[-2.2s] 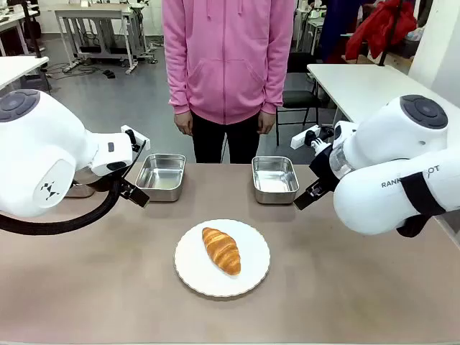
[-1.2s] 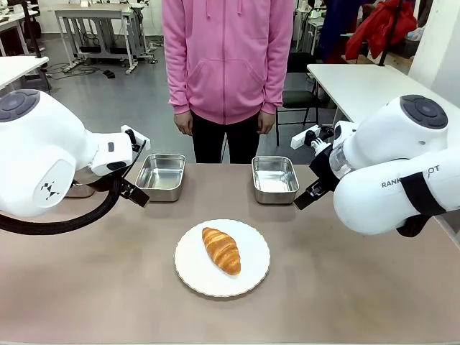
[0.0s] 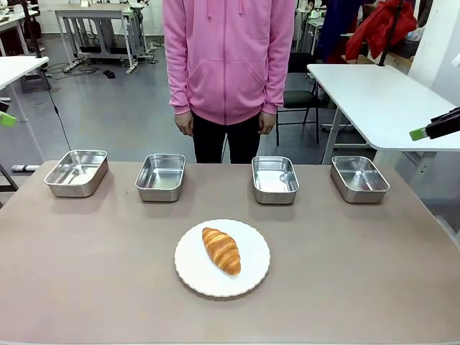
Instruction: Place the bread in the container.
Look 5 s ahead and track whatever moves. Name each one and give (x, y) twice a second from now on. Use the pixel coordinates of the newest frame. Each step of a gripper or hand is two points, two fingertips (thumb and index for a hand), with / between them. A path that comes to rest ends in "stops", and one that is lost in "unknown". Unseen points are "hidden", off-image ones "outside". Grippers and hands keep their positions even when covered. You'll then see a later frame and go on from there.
right gripper: (412, 137)/(410, 134) (408, 137)/(406, 134) (407, 130)/(406, 127) (408, 120)/(406, 117) stops

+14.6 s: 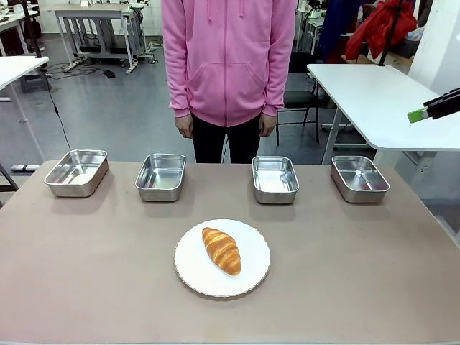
left gripper: outside outside outside outside outside outside outside outside outside (28, 92)/(36, 89) (50, 99)/(72, 94)
hand on the left: (192, 138)/(187, 137) (192, 139)/(187, 137) (192, 138)/(187, 137) (193, 138)/(187, 137) (182, 140)/(175, 144) (175, 142)/(167, 150) (175, 144)/(168, 152) stops
hand on the right: (259, 136)/(264, 136) (259, 136)/(264, 136) (259, 136)/(264, 136) (260, 135)/(264, 135) (261, 135)/(265, 135) (269, 134)/(273, 135) (282, 134)/(286, 136) (288, 136)/(293, 137) (278, 135)/(282, 136) (270, 135)/(274, 135) (264, 134)/(269, 134)

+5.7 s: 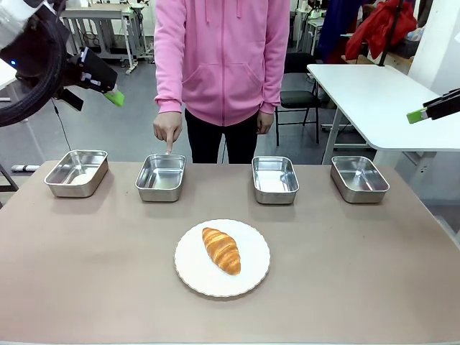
left gripper: (80, 109)/(121, 101) (101, 121)/(145, 114) (170, 188)/(216, 171) (203, 249)/(244, 228) (206, 251)/(244, 231) (206, 251)/(242, 232) (206, 256)/(242, 238) (205, 261)/(241, 246) (207, 263)/(239, 248) (211, 261)/(236, 248) (213, 259)/(234, 247)

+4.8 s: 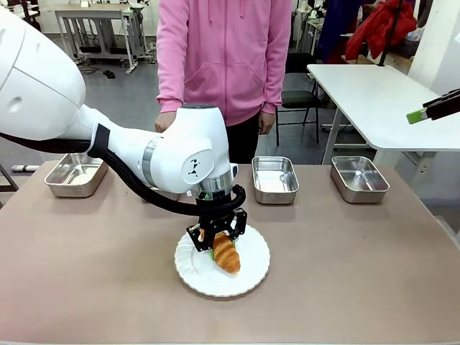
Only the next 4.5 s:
croissant: (223, 250) (212, 226) (180, 174) (160, 154) (164, 159) (162, 163) (165, 174) stops
left gripper: (213, 259)/(234, 247) (202, 234)/(223, 223) (170, 180)/(193, 174) (151, 158)/(173, 157) (156, 162)/(177, 162) (152, 163)/(175, 164) (150, 163)/(178, 163) (142, 161)/(172, 164) (134, 159)/(165, 164) (126, 158)/(159, 165)
hand on the left: (175, 140)/(169, 153) (175, 140)/(169, 153) (175, 140)/(169, 153) (176, 140)/(169, 153) (176, 140)/(169, 153) (176, 140)/(169, 153) (176, 140)/(169, 153) (179, 136)/(173, 145) (184, 131)/(178, 134) (187, 127)/(183, 126)

